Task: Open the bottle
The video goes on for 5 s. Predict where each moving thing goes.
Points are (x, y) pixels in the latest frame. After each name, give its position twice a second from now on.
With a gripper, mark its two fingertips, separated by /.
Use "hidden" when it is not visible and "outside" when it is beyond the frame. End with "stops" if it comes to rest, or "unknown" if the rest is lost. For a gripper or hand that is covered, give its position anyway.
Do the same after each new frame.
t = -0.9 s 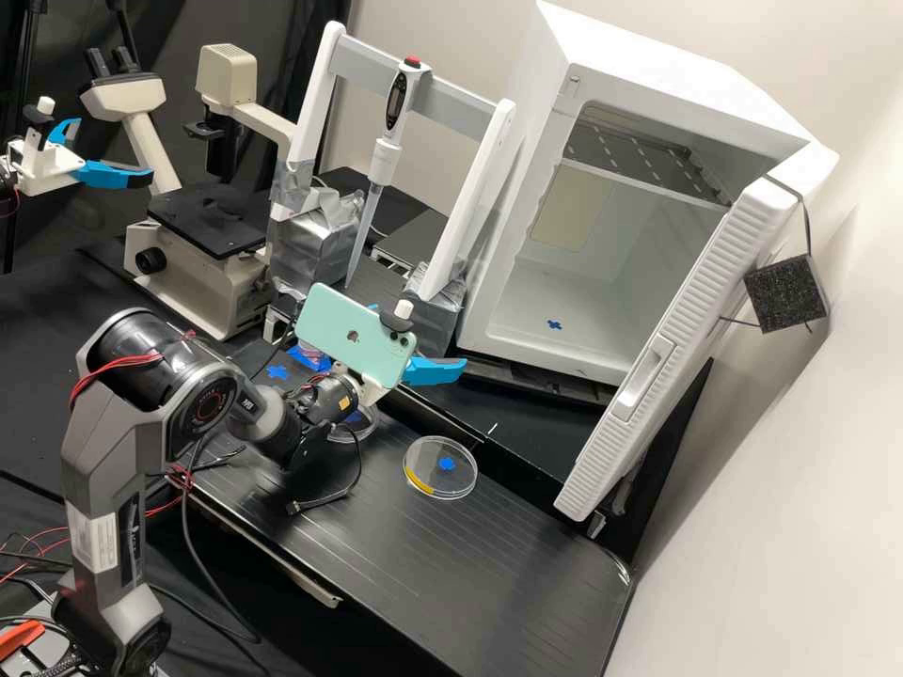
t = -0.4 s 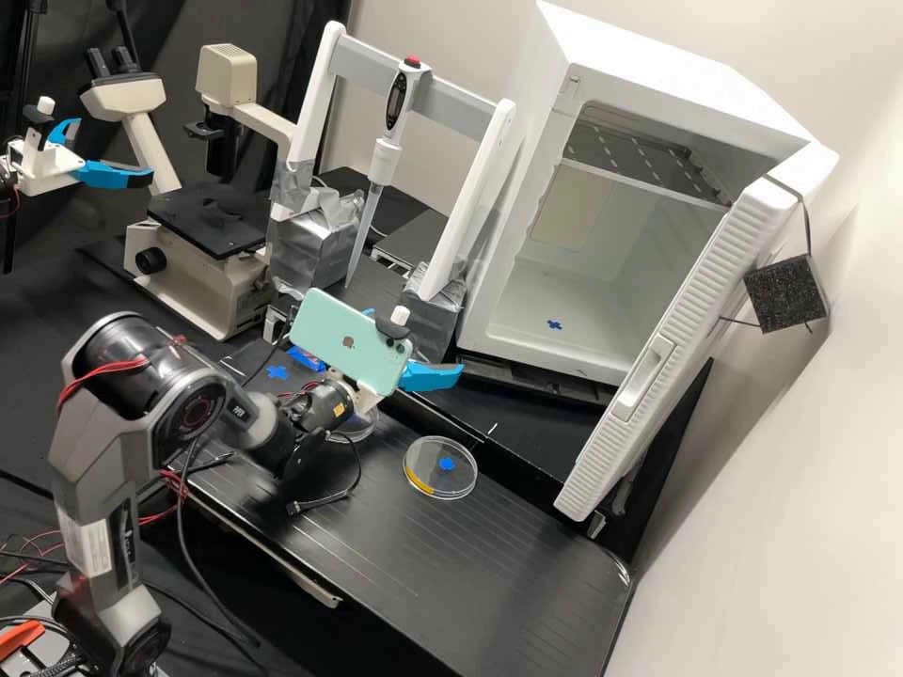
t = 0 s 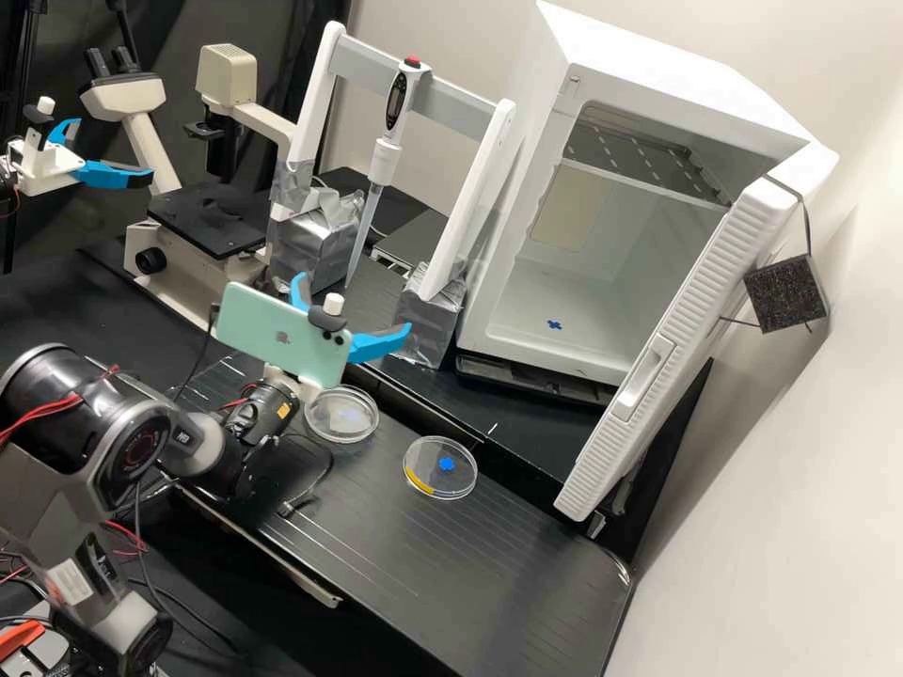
bottle cap: hidden hidden hidden hidden hidden hidden hidden hidden (317, 295) (308, 308) (299, 321)
robot's right gripper: (406, 328)/(296, 276) (379, 332)/(271, 291) (342, 312)/(328, 306) (342, 314)/(328, 309) (342, 315)/(327, 310) (340, 315)/(325, 309) (339, 314)/(324, 309) (339, 308)/(324, 303) (332, 291)/(317, 285) (303, 334)/(287, 328) (348, 368)/(233, 331)

